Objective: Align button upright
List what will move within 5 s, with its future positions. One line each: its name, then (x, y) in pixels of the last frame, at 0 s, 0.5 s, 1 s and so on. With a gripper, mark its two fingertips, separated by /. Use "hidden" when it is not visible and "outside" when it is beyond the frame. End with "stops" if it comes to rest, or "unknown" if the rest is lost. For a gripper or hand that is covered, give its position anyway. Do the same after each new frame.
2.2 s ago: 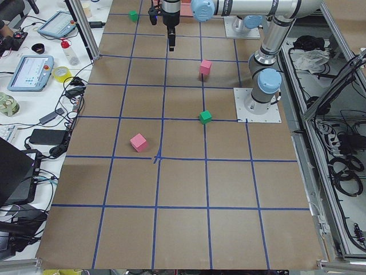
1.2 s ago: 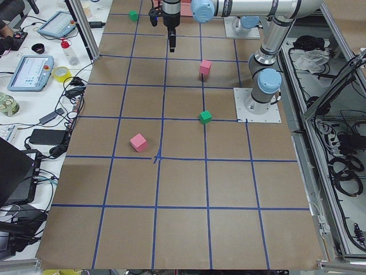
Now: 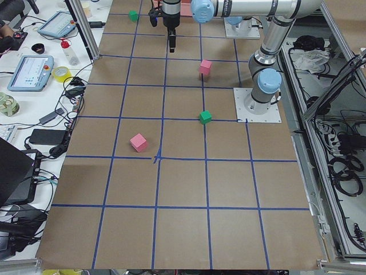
robot's right gripper: outside (181, 1)/outside (180, 3)/outside (178, 4)/outside (177, 6)/outside stops

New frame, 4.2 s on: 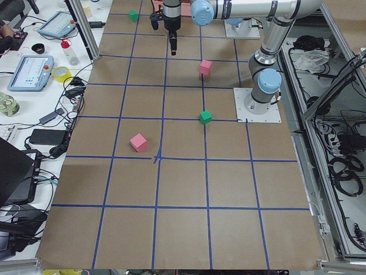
robot's right gripper: (176, 7)/(175, 1) (176, 7)/(175, 1) (175, 8)/(174, 1) (174, 8)/(173, 2) (173, 8)/(173, 2) (173, 8)/(173, 5) (173, 8)/(173, 5) (173, 6)/(173, 3) outside outside (158, 14)/(158, 11)

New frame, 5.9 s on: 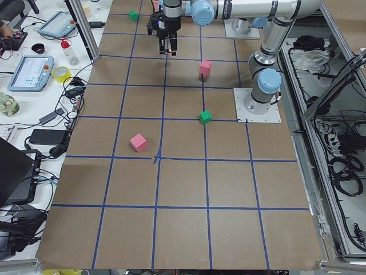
robot's left gripper: (174, 56)/(173, 45) (174, 56)/(173, 45) (174, 56)/(173, 45) (174, 56)/(172, 45) (174, 56)/(172, 45) (174, 57)/(173, 46) (170, 55)/(169, 43) (170, 52)/(170, 41) (172, 52)/(172, 41) (172, 57)/(172, 47) (172, 62)/(171, 52)
robot's right gripper: (161, 54)/(161, 51) (163, 58)/(163, 54) (164, 59)/(164, 56) (164, 60)/(164, 56) (162, 54)/(162, 46) (166, 26)/(166, 17) outside outside stops

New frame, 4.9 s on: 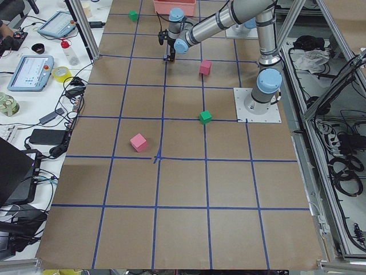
yellow-capped push button: (169, 57) (169, 57) (170, 55) (172, 52) (174, 50) hidden hidden (169, 43) (170, 46) (172, 49) (172, 50)
robot's left gripper: (172, 62)/(171, 52) (172, 63)/(172, 54) (173, 61)/(173, 57) (172, 58)/(171, 54) (178, 51)/(176, 47) (172, 46)/(169, 43) (168, 42)/(163, 41) (172, 44)/(167, 43) (174, 47)/(169, 46) stops

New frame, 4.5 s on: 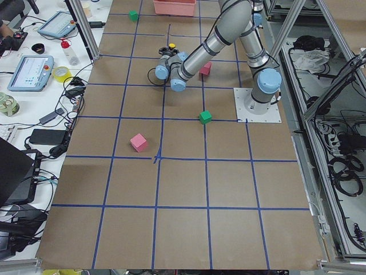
robot's left gripper: (174, 48)/(170, 47) (174, 49)/(170, 48) (175, 50)/(170, 49) (175, 50)/(170, 49) (175, 50)/(169, 49) (176, 52)/(167, 51) (175, 55)/(164, 53) (168, 56)/(155, 51) (157, 59)/(147, 48) (150, 63)/(148, 51) (154, 51)/(153, 40)

